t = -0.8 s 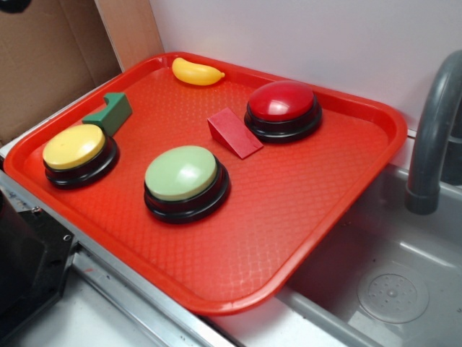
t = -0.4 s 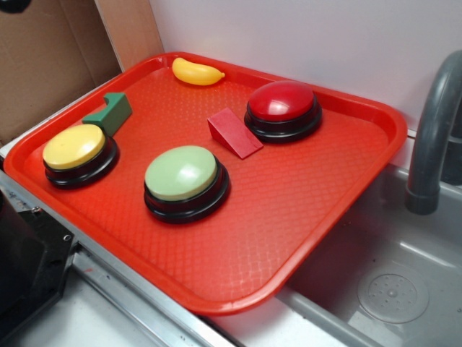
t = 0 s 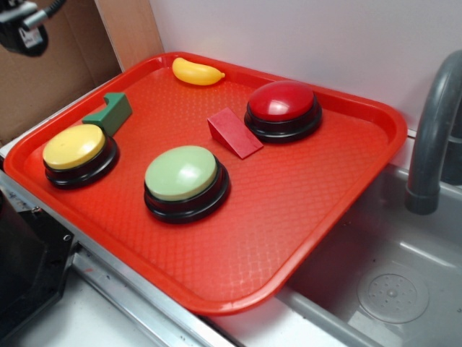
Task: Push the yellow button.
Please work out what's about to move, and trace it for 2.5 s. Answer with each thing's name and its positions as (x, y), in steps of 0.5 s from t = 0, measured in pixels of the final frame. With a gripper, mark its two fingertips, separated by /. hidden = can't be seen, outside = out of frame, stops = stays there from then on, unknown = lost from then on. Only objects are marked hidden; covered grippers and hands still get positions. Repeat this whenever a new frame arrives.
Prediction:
robot's right gripper: (8, 46)/(42, 57) (49, 103)/(78, 119) (81, 133)/(112, 150) (49, 110)/(81, 126) (30, 95)/(63, 108) (26, 81)/(60, 94)

